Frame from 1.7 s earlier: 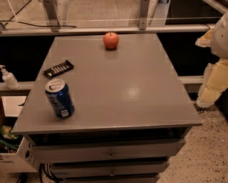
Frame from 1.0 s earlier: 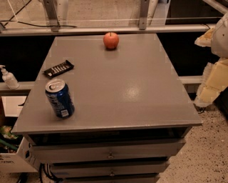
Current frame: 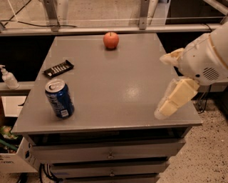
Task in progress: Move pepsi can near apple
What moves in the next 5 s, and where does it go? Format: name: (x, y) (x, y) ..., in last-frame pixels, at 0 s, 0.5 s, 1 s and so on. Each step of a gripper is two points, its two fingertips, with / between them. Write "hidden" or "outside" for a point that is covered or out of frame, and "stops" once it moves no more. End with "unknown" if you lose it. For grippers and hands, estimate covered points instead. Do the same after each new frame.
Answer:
blue pepsi can: (60, 99) (60, 99) (60, 99) (60, 99) (60, 99) (60, 99) (60, 99) (60, 99) (59, 98) (80, 88) (100, 78)
robot gripper: (159, 116)/(161, 59) (144, 119)/(146, 63) (131, 123)/(137, 69) (117, 127)/(128, 75) (95, 123)/(110, 75) (77, 120)/(94, 74) (61, 118)/(79, 76) (50, 114)/(68, 81) (48, 106)/(62, 86) (70, 95)/(82, 78) (91, 84)/(103, 69)

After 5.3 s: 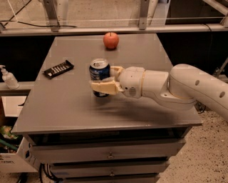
blue pepsi can: (100, 78) (110, 69) (128, 56) (134, 45) (134, 40) (130, 39) (127, 39) (124, 40) (123, 40) stops
robot gripper: (91, 84)/(102, 69) (101, 75)/(112, 60) (119, 61)/(130, 49) (126, 50)/(137, 38) (125, 45)/(136, 34) (122, 42)/(132, 33) (119, 42)/(128, 33) (116, 43)/(126, 34) (115, 43)/(124, 35) (114, 43)/(124, 35) (113, 45)/(126, 34)

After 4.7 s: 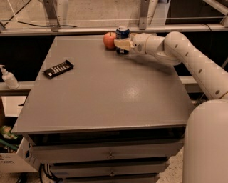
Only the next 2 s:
robot gripper: (114, 43)/(124, 35) (112, 46)/(127, 33) (113, 49)/(134, 32) (121, 51)/(144, 32) (135, 55)/(160, 34)

